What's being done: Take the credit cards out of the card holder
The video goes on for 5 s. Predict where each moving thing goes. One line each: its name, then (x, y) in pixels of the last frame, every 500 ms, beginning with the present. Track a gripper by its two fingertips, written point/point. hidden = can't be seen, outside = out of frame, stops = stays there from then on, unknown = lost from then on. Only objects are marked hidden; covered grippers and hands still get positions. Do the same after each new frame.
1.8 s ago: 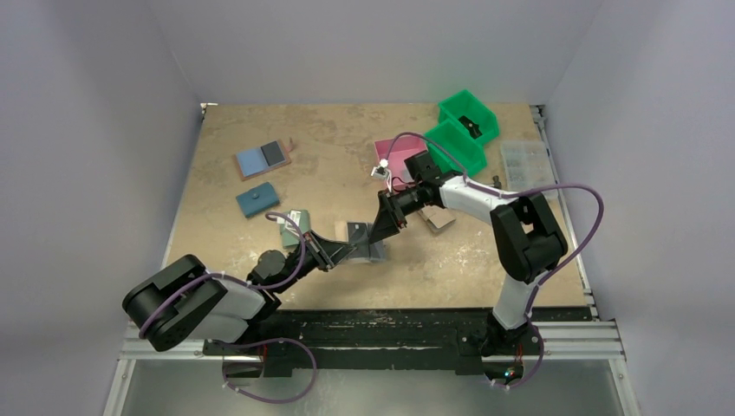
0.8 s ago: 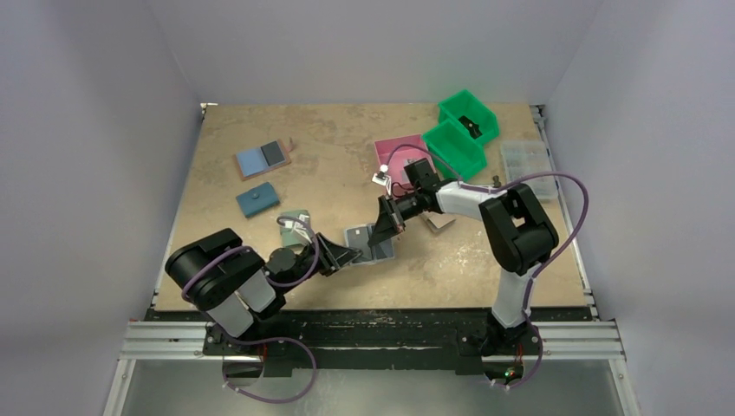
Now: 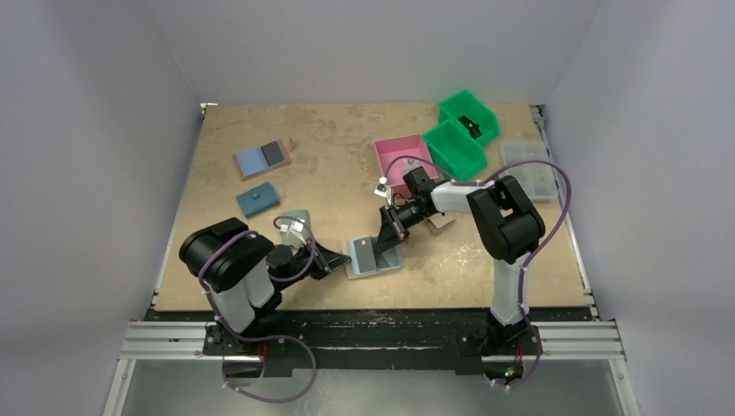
black credit card: (365, 254) (372, 253) (375, 250) (379, 247) (380, 245) (380, 244) (382, 243) (382, 245) (384, 247) (393, 235) (431, 179)
robot's left gripper: (350, 257)/(350, 257) (345, 256)/(345, 256) (344, 256)/(345, 256) (345, 246)/(346, 245) (334, 236)/(341, 235) (358, 246)/(366, 246) (377, 243)/(378, 243) (378, 246)/(378, 246) (378, 248)/(379, 248) (379, 245)/(381, 245) (339, 199)/(360, 201)
robot's right gripper: (374, 252)/(374, 252) (381, 250)/(381, 250) (389, 247)/(389, 247) (390, 246)/(390, 246) (388, 241)/(388, 241) (389, 240)/(389, 240) (390, 241)/(390, 240) (392, 238)/(391, 234) (390, 233)/(391, 227) (384, 238)/(384, 237) (431, 162)/(431, 162)

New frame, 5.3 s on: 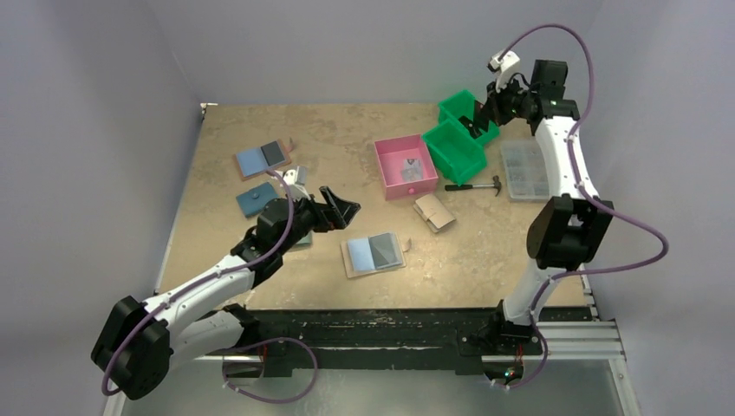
black credit card: (479, 116) (478, 112) (476, 115) (474, 131) (472, 139) (471, 138) (470, 144) stops
green double bin: (462, 136) (462, 136) (462, 137) (462, 145) (462, 154) stops
robot's left gripper: (332, 206)/(358, 205) (332, 200)/(359, 200) (332, 201)/(358, 201) (332, 205)/(358, 205) (334, 205)/(359, 205) (333, 203)/(358, 203) (330, 204)/(354, 205) (328, 221)/(351, 218) (346, 242)/(366, 241) (364, 249)/(381, 247) (369, 248)/(385, 247)
robot's right gripper: (481, 111)/(481, 111) (479, 101)/(480, 101) (476, 117)/(476, 116) (476, 134)/(477, 133) (476, 138)/(477, 138) (467, 137)/(472, 136) (488, 124)/(503, 120) (466, 157)/(475, 145) (446, 214)/(451, 187) (440, 221)/(447, 198) (417, 221)/(418, 219)

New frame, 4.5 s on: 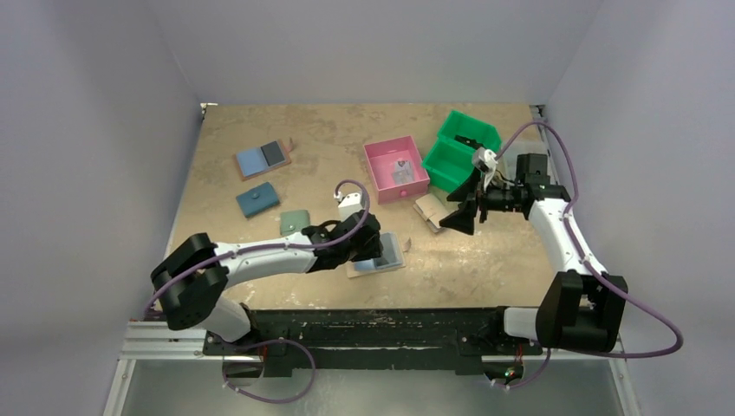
robot's left gripper: (365, 249)/(381, 247) (370, 248)/(385, 247) (366, 253)/(379, 253) (357, 253)/(380, 253) (364, 252)/(384, 252) (364, 257)/(387, 257) (366, 256)/(391, 256) (366, 256)/(392, 256) (365, 257)/(391, 256) (357, 252)/(380, 249) (353, 250)/(360, 248)
robot's right gripper: (440, 221)/(447, 198) (415, 222)/(416, 220) (396, 241)/(397, 240) (396, 244)/(397, 243) (396, 245)/(396, 244) (393, 245)/(393, 244) (390, 246)/(390, 246) stops

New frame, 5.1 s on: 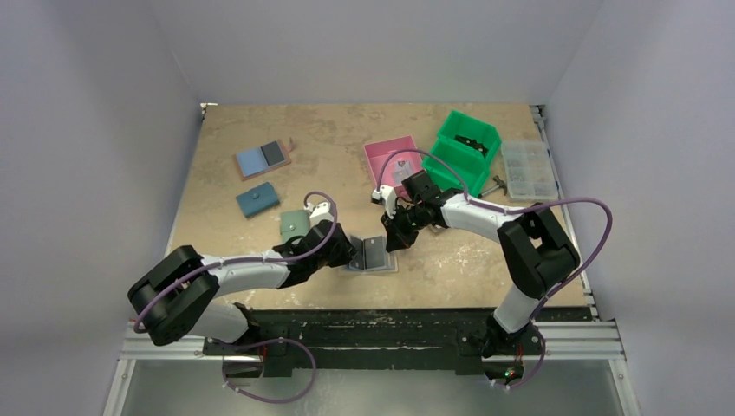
black credit card: (357, 252) (359, 249) (362, 247) (366, 244) (366, 243) (367, 241) (368, 240) (369, 240) (369, 243) (371, 246) (374, 248)
robot's left gripper: (354, 250)/(356, 250) (355, 249)/(357, 249) (361, 243)/(362, 243) (365, 241)/(366, 241) (365, 241)/(366, 241) (365, 238)/(366, 238) (367, 237)/(367, 237) (364, 237)/(366, 237) (359, 239)/(360, 239) (357, 243)/(357, 243) (352, 249)/(352, 249)

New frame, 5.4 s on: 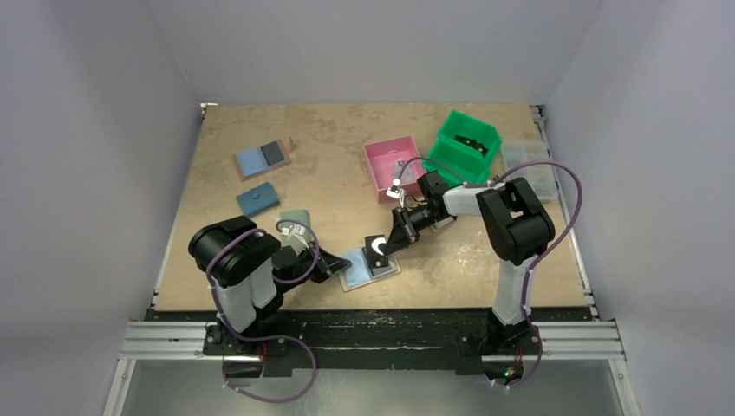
open beige card holder with blue sleeves: (367, 265) (367, 265) (367, 265) (367, 265) (367, 265) (367, 265) (367, 265) (367, 265) (367, 265) (363, 261) (355, 255)
black credit card: (377, 251) (400, 221) (423, 191) (442, 166) (459, 142) (469, 127) (469, 128) (469, 133) (469, 139) stops
robot's left gripper: (349, 261)/(350, 261) (349, 262)/(349, 262) (349, 263)/(350, 262) (350, 264)/(351, 264) (350, 266)/(351, 265) (350, 266)/(351, 265) (350, 266)/(351, 265) (350, 266)/(351, 265) (350, 266)/(351, 265) (353, 255)/(353, 255) (348, 245)/(349, 244)
robot's right gripper: (384, 252)/(384, 252) (389, 243)/(389, 243) (426, 198)/(426, 198) (466, 146)/(467, 146) (472, 132)/(473, 132) (472, 133)/(473, 133) (468, 135)/(469, 135) (468, 137)/(470, 138) (483, 140)/(489, 142) (479, 130)/(489, 127) (464, 160)/(479, 145)

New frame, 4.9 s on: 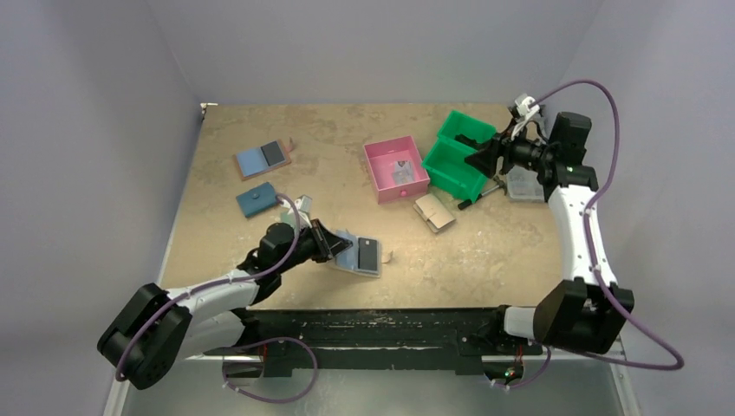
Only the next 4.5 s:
open beige card holder with blue sleeves: (356, 254) (351, 261) (349, 257) (369, 248) (370, 247) (366, 248) stops
robot's left gripper: (350, 242)/(350, 242) (344, 255)/(345, 255) (352, 246)/(353, 246) (367, 237)/(368, 237) (371, 239)/(372, 239) (348, 241)/(350, 240) (309, 221)/(339, 220) (328, 222)/(352, 224) (353, 184)/(380, 194) (353, 176)/(380, 192)
robot's right gripper: (466, 158)/(479, 146) (447, 212)/(457, 187) (447, 216)/(460, 191) (448, 216)/(462, 192) (447, 218)/(462, 195) (446, 220)/(460, 199) (441, 223)/(454, 202) (438, 227)/(449, 205) (440, 230)/(451, 207) (442, 234)/(453, 208)

